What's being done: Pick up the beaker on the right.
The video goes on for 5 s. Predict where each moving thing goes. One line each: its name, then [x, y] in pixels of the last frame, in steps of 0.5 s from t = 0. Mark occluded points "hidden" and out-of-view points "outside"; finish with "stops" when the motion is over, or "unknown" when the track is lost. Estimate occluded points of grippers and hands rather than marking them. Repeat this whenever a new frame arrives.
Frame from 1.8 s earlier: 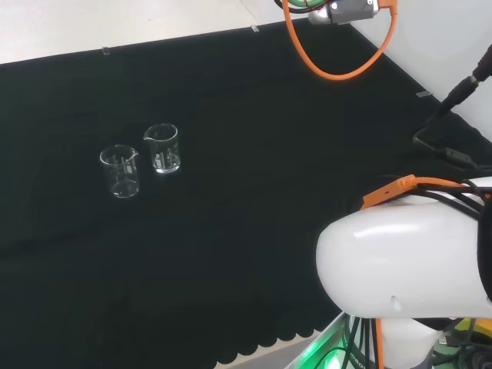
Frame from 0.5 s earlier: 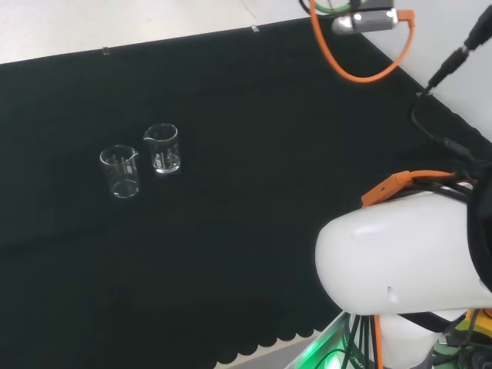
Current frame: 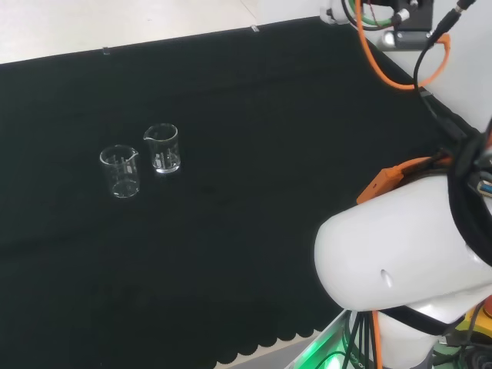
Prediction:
robot's hand: outside [337, 20] [297, 32] [258, 52] [230, 49] [208, 84] [199, 89] [200, 103] [195, 114] [190, 124] [180, 124]

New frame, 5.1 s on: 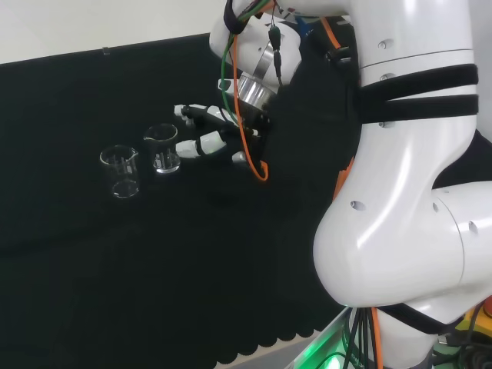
robot's hand: [180, 124] [172, 127] [167, 128] [158, 131] [156, 131] [154, 134] [157, 133] [157, 140] [155, 140] [155, 138] [150, 140]

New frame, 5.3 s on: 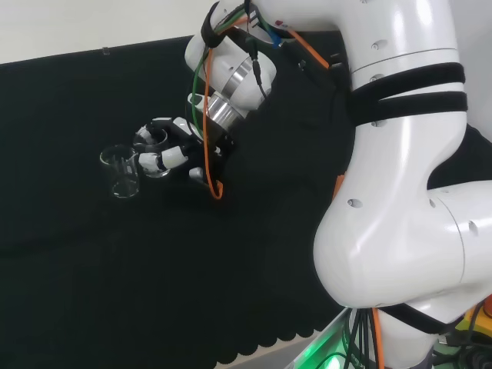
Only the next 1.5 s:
clear glass beaker: [154, 153] [165, 148] [175, 131] [180, 123]
robot's hand: [145, 141] [154, 137] [162, 120] [171, 118]

